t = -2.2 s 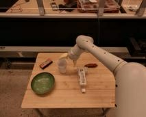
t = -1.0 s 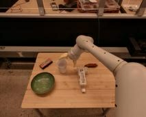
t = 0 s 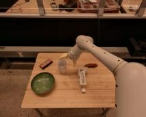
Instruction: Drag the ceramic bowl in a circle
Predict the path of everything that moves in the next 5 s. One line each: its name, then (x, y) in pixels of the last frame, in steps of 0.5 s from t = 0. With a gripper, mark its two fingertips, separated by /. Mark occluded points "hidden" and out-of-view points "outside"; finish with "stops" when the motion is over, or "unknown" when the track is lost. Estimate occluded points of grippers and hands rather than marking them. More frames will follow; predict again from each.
green ceramic bowl: (43, 83) (43, 83) (43, 83) (43, 83) (43, 83) (43, 83) (46, 83) (51, 82) (51, 93) (49, 89) (47, 85)
robot's right gripper: (72, 66)/(59, 60) (68, 70)/(54, 66) (61, 77)/(45, 75) (60, 80)/(45, 78) (56, 82)/(46, 80) (56, 82)/(49, 80) (54, 80)/(53, 80) (60, 83)/(59, 83) (60, 92)/(59, 92) (49, 93)/(48, 93) (47, 85)/(46, 85)

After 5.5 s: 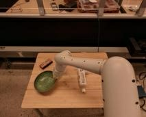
green ceramic bowl: (46, 82) (51, 87) (56, 93) (49, 97) (41, 95) (42, 85) (52, 84) (59, 84) (60, 92) (53, 99) (44, 99)
robot's right gripper: (55, 80)/(54, 80) (66, 85)/(65, 85) (69, 93)/(68, 93) (61, 95)/(60, 95) (51, 90)/(50, 91) (53, 82)/(52, 82) (62, 80)/(62, 80) (69, 85)/(68, 85) (71, 91)/(70, 91) (64, 97)/(63, 97) (55, 94)/(54, 95)

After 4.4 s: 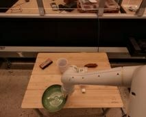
green ceramic bowl: (55, 98) (46, 99) (44, 94) (48, 87) (52, 82) (59, 85) (56, 94) (46, 100) (39, 95) (43, 87) (53, 82)
robot's right gripper: (66, 96)/(65, 97) (56, 96)/(55, 96) (51, 89)/(50, 89) (53, 82)/(52, 82) (61, 81)/(60, 81) (68, 86)/(68, 86) (68, 93)/(67, 93) (58, 97)/(57, 97) (51, 91)/(50, 91) (53, 83)/(52, 84) (62, 81)/(62, 81)

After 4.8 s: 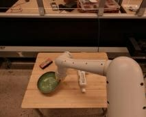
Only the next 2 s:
green ceramic bowl: (49, 82) (59, 83) (54, 89) (49, 96) (46, 100)
robot's right gripper: (59, 81)/(58, 81) (68, 83)/(67, 83) (70, 93)/(69, 93) (64, 96)/(63, 97) (55, 93)/(54, 93)

